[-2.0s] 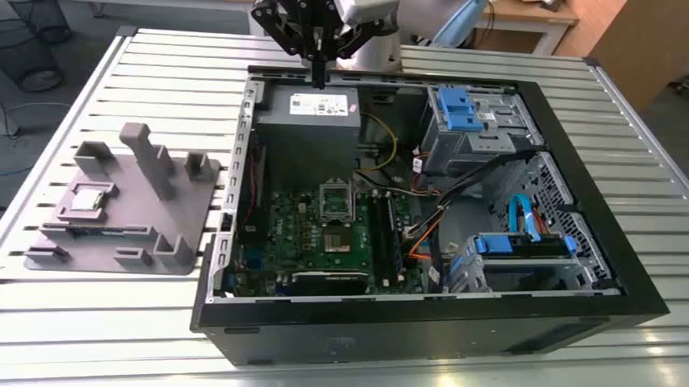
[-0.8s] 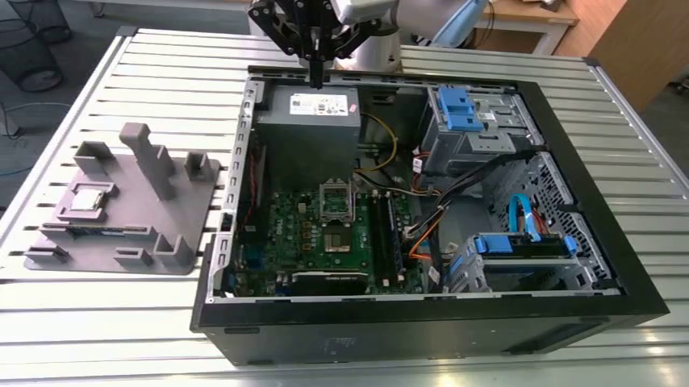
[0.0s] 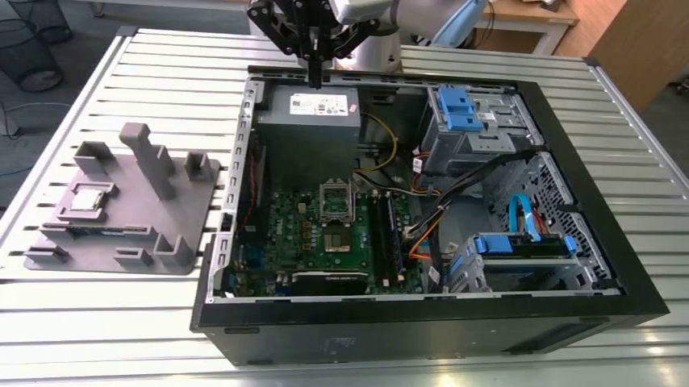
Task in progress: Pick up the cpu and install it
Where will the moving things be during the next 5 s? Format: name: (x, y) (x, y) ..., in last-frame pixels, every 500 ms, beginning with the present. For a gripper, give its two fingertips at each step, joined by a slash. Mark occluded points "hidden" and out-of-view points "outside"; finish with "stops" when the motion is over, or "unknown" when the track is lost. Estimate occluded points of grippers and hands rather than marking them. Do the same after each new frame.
gripper: (316, 89)/(316, 89) (315, 89)/(314, 89) (311, 89)/(310, 89) (307, 89)/(306, 89) (303, 89)/(303, 89) (300, 89)/(300, 89) (296, 88)/(296, 88) (292, 88)/(291, 88) (286, 88)/(286, 88) (281, 88)/(280, 88) (276, 88)/(275, 88)

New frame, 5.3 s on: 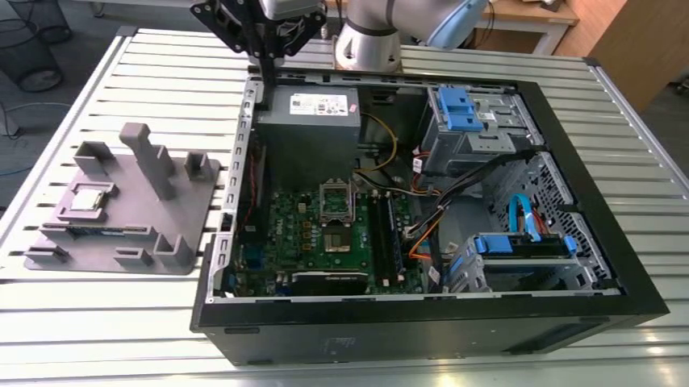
gripper: (273, 88)/(272, 88) (266, 88)/(266, 88) (260, 88)/(259, 88) (253, 88)/(253, 88) (248, 88)/(247, 88) (242, 88)/(241, 88) (237, 88)/(236, 88) (230, 88)/(230, 88) (222, 88)/(221, 88) (214, 88)/(213, 88) (208, 88)/(207, 88)

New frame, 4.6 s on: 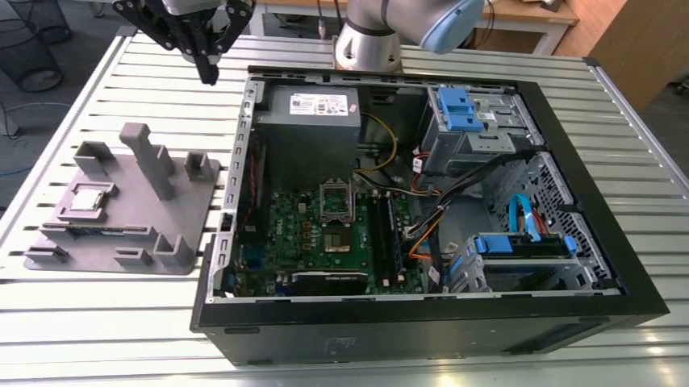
gripper: (213, 88)/(212, 88) (207, 88)/(207, 88) (203, 88)/(202, 88) (197, 88)/(196, 88) (191, 88)/(190, 88) (184, 88)/(184, 88) (177, 88)/(176, 88) (172, 88)/(171, 88) (172, 88)/(171, 88) (166, 88)/(166, 88) (159, 89)/(158, 89)

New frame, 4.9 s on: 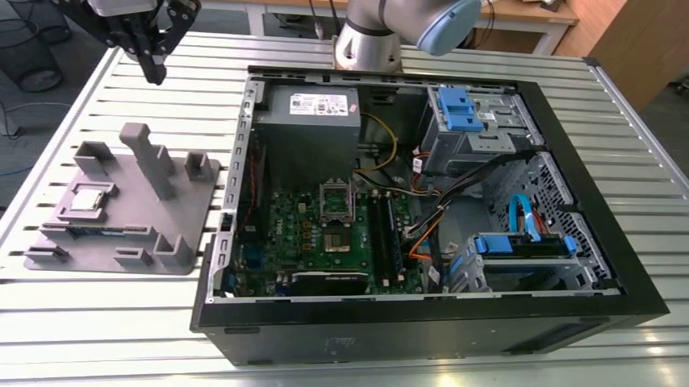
gripper: (159, 89)/(159, 89) (158, 89)/(158, 89) (157, 89)/(156, 89) (151, 89)/(151, 89) (147, 90)/(146, 90) (142, 90)/(141, 90) (136, 90)/(136, 90) (132, 90)/(132, 90) (128, 90)/(128, 90) (124, 90)/(123, 90) (119, 90)/(119, 90)

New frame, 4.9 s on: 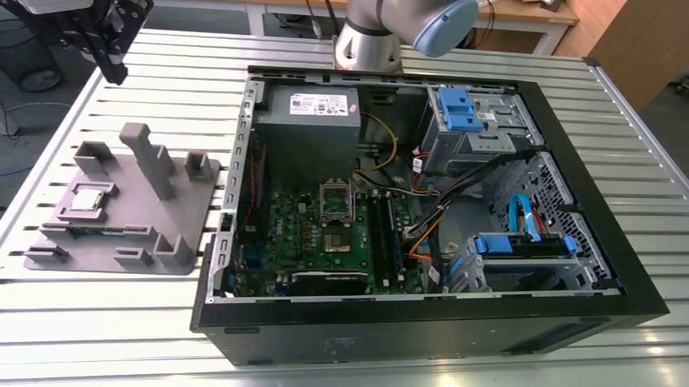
gripper: (120, 90)/(120, 90) (116, 90)/(115, 90) (112, 90)/(111, 90) (108, 90)/(107, 90) (104, 90)/(103, 90) (98, 90)/(97, 90) (91, 90)/(91, 90) (85, 90)/(84, 90) (77, 91)/(76, 91) (68, 91)/(67, 91) (59, 91)/(59, 91)

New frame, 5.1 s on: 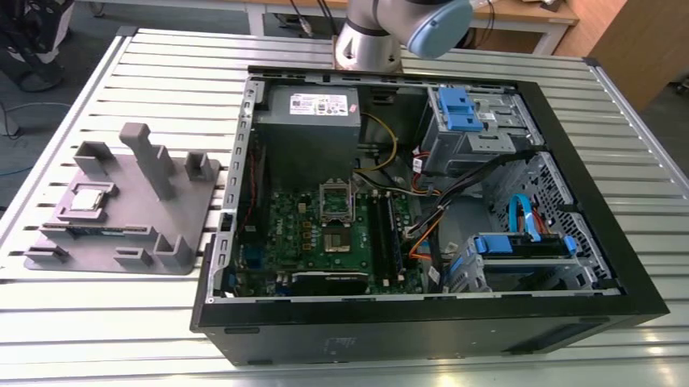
gripper: (58, 91)/(57, 91) (50, 92)/(49, 92) (43, 92)/(42, 92) (36, 92)/(35, 92) (33, 94)/(32, 94) (36, 100)/(36, 100) (39, 105)/(39, 105) (40, 108)/(39, 108) (41, 110)/(40, 110) (43, 114)/(42, 114) (46, 119)/(45, 119)

